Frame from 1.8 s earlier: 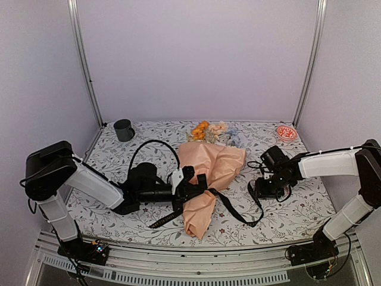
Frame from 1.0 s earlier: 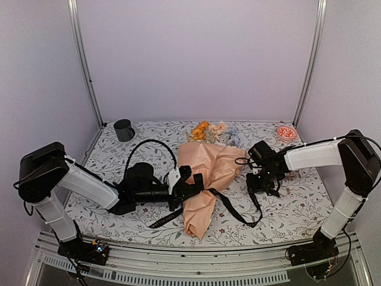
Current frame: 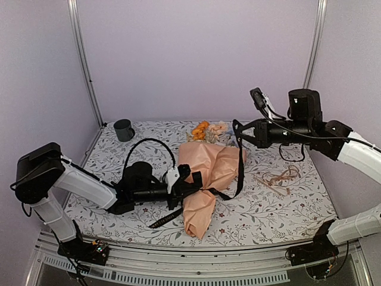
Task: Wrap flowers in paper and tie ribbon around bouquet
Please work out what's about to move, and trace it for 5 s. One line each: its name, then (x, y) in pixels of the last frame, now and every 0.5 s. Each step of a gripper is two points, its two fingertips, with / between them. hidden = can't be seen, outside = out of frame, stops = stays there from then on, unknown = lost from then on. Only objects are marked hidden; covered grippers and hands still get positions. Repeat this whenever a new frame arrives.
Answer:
black printed ribbon: (213, 185) (191, 187) (185, 195) (188, 200) (186, 199) (182, 199) (180, 199) (181, 199) (186, 198) (200, 194) (213, 191)
robot's left gripper: (199, 189)/(199, 189) (196, 193)/(196, 193) (196, 193)/(196, 193) (196, 194)/(196, 194) (196, 194)/(196, 194) (189, 187)/(195, 202) (141, 168)/(156, 171) (137, 189)/(146, 190) (165, 179)/(165, 179) (237, 191)/(237, 191) (286, 199)/(286, 199)
robot's right gripper: (234, 134)/(234, 133) (150, 125)/(150, 125) (144, 142)/(160, 135) (186, 164)/(189, 153) (189, 183)/(189, 177) (190, 178)/(190, 177) (192, 174)/(192, 174) (192, 175)/(192, 175) (193, 175)/(193, 175) (198, 155)/(198, 155) (198, 154)/(198, 154)

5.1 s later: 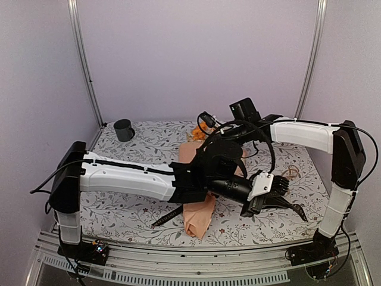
black printed ribbon: (214, 192) (211, 203) stops
robot's left gripper: (288, 207)/(288, 207) (270, 211)/(266, 233) (207, 156)/(212, 165) (190, 166)/(199, 176) (200, 169)/(200, 169) (196, 173)/(196, 173) (196, 173)/(196, 173) stops
robot's right gripper: (198, 153)/(198, 153) (199, 154)/(199, 154) (196, 153)/(196, 153) (189, 156)/(189, 156) (189, 158)/(191, 157) (201, 177)/(203, 176) (202, 185)/(205, 183) (204, 181)/(204, 181) (203, 193)/(204, 193) (213, 180)/(220, 176) (213, 190)/(213, 190)

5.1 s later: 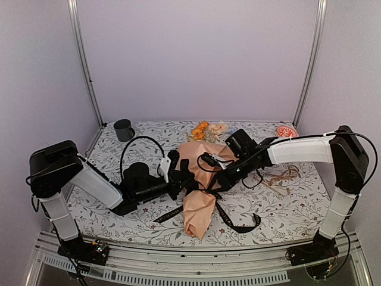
black printed ribbon: (209, 204) (209, 204) (208, 203) (207, 202) (206, 200) (205, 199) (203, 198) (203, 196) (205, 194) (206, 193) (206, 189)
robot's left gripper: (193, 175)/(193, 175) (193, 175)/(193, 175) (192, 175)/(192, 175) (191, 175)/(191, 175) (191, 176)/(191, 176) (191, 176)/(191, 176) (187, 176)/(187, 176) (180, 178)/(180, 178) (175, 182)/(175, 182) (174, 184)/(174, 184) (173, 185)/(173, 185)
robot's right gripper: (208, 191)/(209, 191) (204, 191)/(205, 191) (198, 189)/(202, 185) (199, 194)/(201, 191) (203, 190)/(203, 190) (207, 179)/(207, 179) (219, 184)/(219, 183) (240, 197)/(241, 197) (250, 197)/(251, 198) (256, 196)/(256, 196) (256, 182)/(256, 182)

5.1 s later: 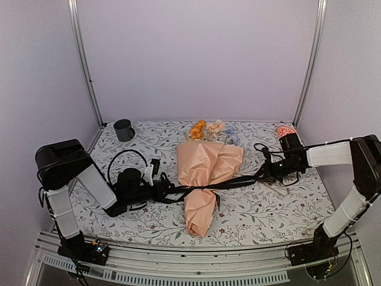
black printed ribbon: (207, 188) (207, 189) (207, 189) (207, 190) (207, 190) (206, 193) (205, 195) (205, 198) stops
robot's right gripper: (255, 178)/(256, 178) (245, 171)/(258, 172) (222, 196)/(227, 200) (216, 203)/(219, 206) (215, 204)/(216, 204) (228, 230)/(229, 230) (235, 218)/(244, 219) (238, 198)/(254, 194) (234, 203)/(251, 197) (239, 203)/(239, 203) (243, 214)/(243, 214)

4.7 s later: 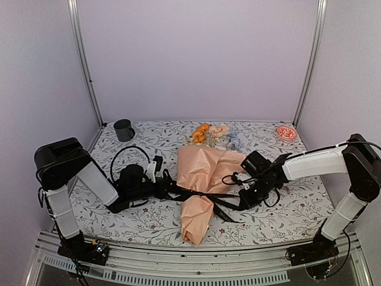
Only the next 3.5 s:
peach paper-wrapped flower bouquet: (208, 172) (208, 171) (207, 169) (207, 170) (201, 170) (196, 170) (194, 171) (191, 173)
black printed ribbon: (205, 198) (204, 198) (205, 199) (208, 200) (209, 194) (208, 190) (201, 194) (192, 201)
robot's left gripper: (175, 182)/(175, 182) (172, 182)/(172, 182) (170, 185)/(170, 185) (174, 184)/(176, 185) (187, 193)/(190, 194) (155, 179)/(165, 180) (121, 170)/(136, 168) (121, 174)/(137, 173)
robot's right gripper: (241, 207)/(242, 207) (243, 214)/(243, 214) (235, 214)/(250, 211) (242, 188)/(256, 188) (223, 170)/(234, 169) (245, 159)/(257, 160) (223, 191)/(234, 190) (224, 191)/(236, 190)

